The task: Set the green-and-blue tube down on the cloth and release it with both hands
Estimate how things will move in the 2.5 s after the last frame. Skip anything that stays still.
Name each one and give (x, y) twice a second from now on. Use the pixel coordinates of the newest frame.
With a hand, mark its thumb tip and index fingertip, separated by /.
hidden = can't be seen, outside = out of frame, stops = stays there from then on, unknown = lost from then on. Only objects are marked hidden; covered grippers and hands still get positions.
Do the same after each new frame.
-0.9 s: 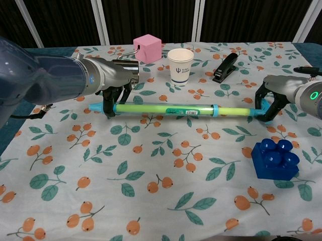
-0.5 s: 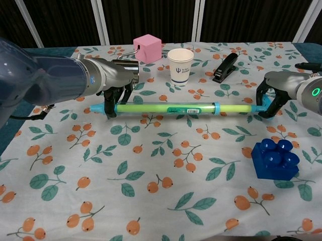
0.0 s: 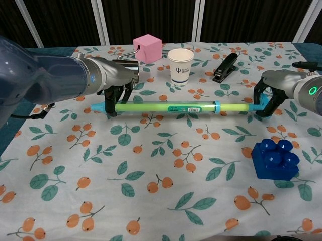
green-and-blue plunger tube: (181, 107) (182, 105) (176, 96) (174, 89) (175, 84) (182, 113)
left robot hand: (114, 115)/(123, 103) (113, 115)/(122, 103) (84, 107)/(94, 97) (59, 104)/(69, 94) (53, 100)/(62, 89) (55, 108)/(85, 67)
right robot hand: (258, 113)/(257, 103) (260, 109)/(258, 100) (278, 100)/(276, 90) (300, 90)/(298, 79) (311, 86)/(309, 76) (312, 92)/(304, 53)

